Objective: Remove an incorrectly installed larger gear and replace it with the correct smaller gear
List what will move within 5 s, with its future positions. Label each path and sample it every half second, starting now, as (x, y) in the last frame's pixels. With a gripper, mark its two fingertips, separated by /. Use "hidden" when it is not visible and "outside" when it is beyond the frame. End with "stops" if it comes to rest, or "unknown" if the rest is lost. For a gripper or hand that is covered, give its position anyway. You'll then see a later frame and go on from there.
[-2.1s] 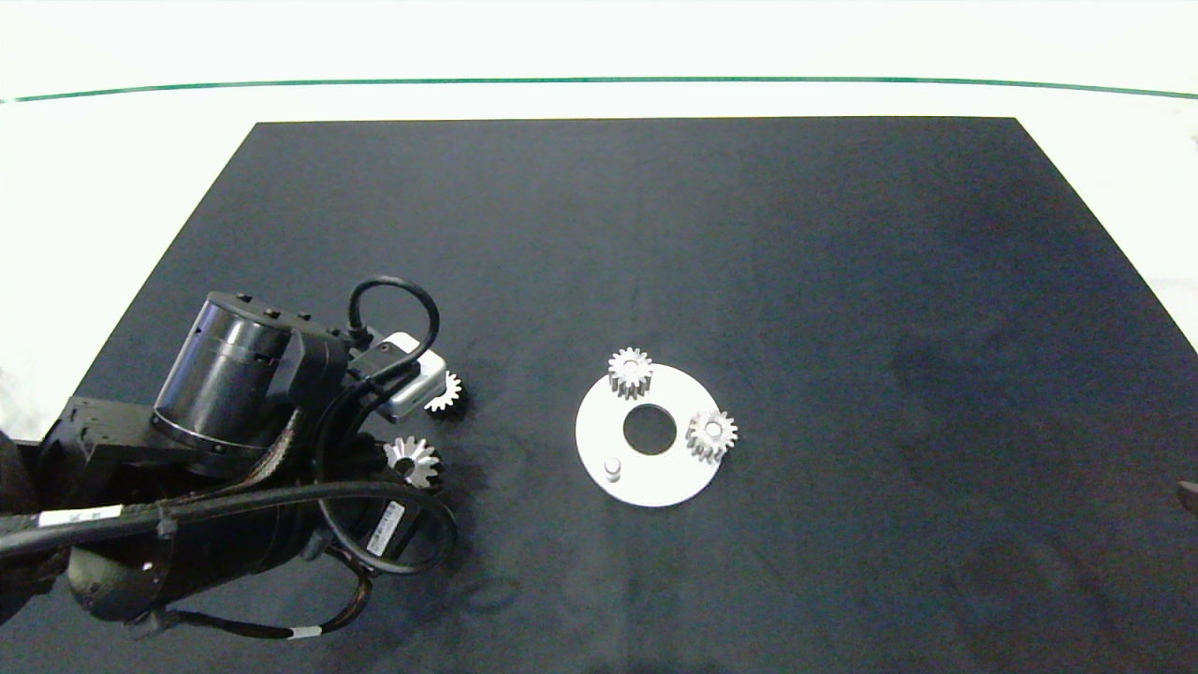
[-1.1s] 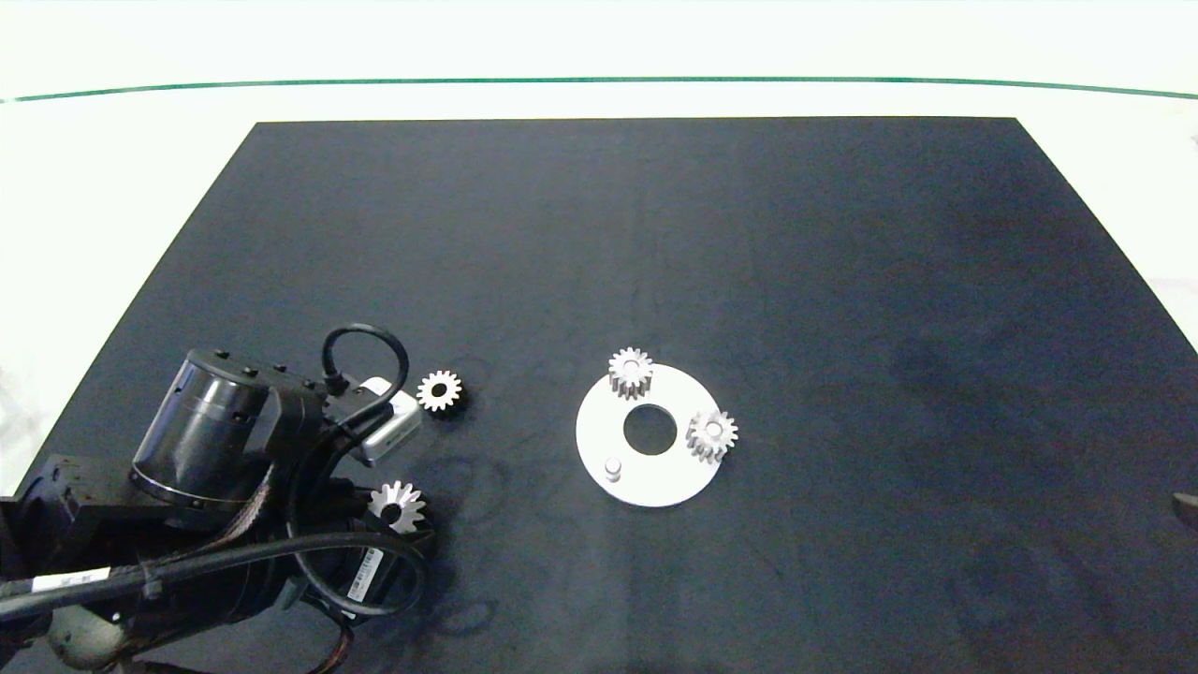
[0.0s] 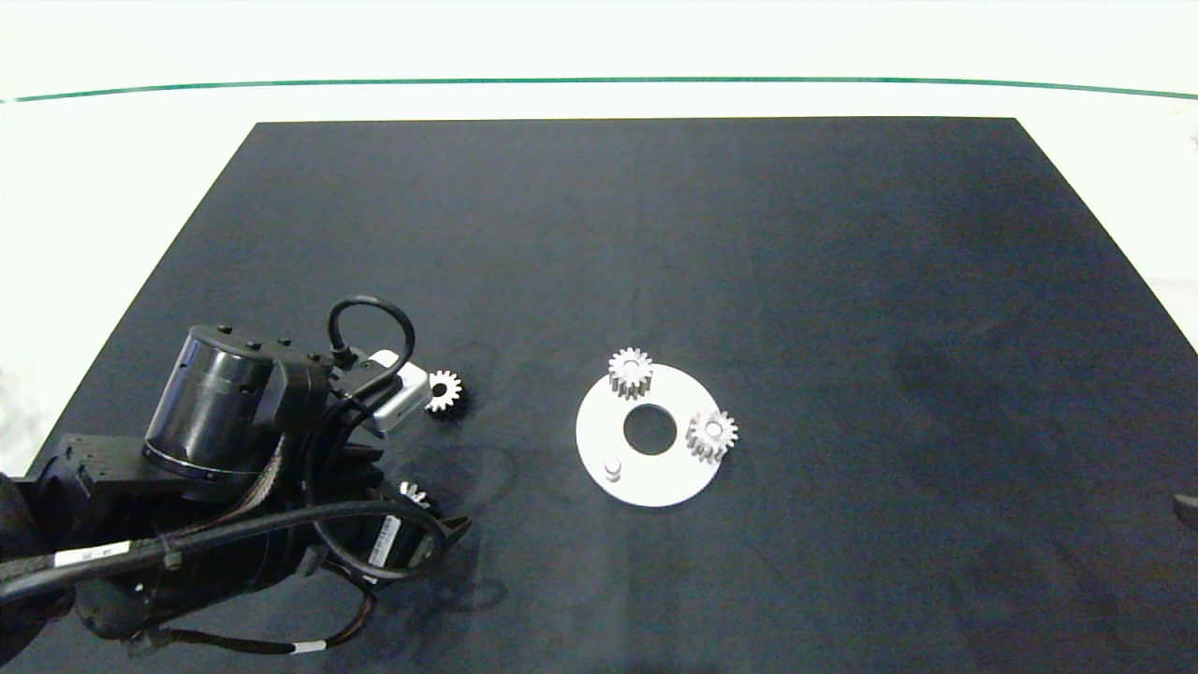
smaller silver gear: (440, 391) (440, 391) (444, 378) (438, 365) (416, 365) (421, 363) (441, 364) (457, 365) stops
robot's left gripper: (374, 458)/(460, 522) (412, 414)/(496, 470) (418, 386)/(501, 434) (404, 373)/(485, 420) (385, 381)/(467, 431) (391, 362)/(474, 411) (419, 366)/(502, 419) (398, 340)/(482, 386) (404, 343)/(486, 387) (407, 348)/(484, 389) (416, 349)/(479, 381)

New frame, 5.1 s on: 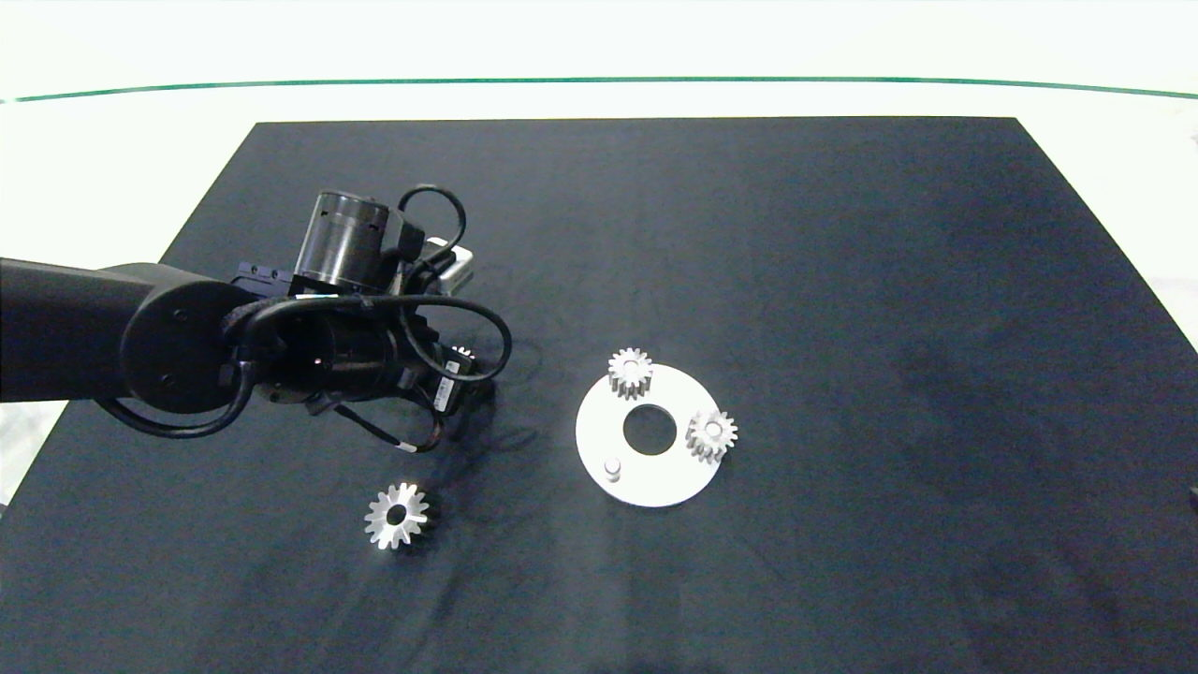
smaller silver gear: (457, 365) (457, 365) (455, 363) (451, 363) (450, 371) (460, 391) (484, 433) (541, 472) hidden hidden hidden
robot's left gripper: (417, 349)/(479, 381) (422, 354)/(471, 380) (428, 359)/(465, 378) (437, 363)/(462, 376) (441, 369)/(455, 376) (445, 379)/(459, 387) (476, 431)/(491, 444) (531, 470)/(547, 487) (585, 465)/(600, 481) (609, 459)/(623, 474) (607, 456)/(621, 470)

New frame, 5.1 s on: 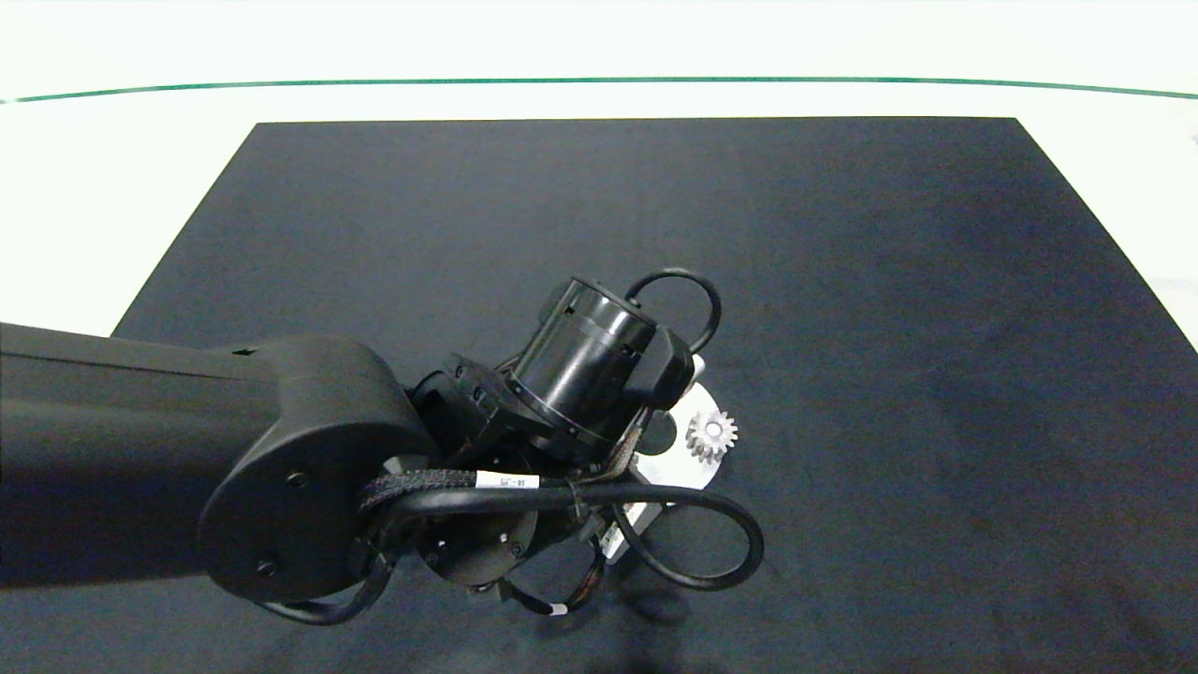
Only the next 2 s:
robot's left gripper: (604, 452)/(618, 467) (597, 451)/(611, 465) (606, 459)/(620, 473) (568, 424)/(650, 508) (506, 423)/(594, 507)

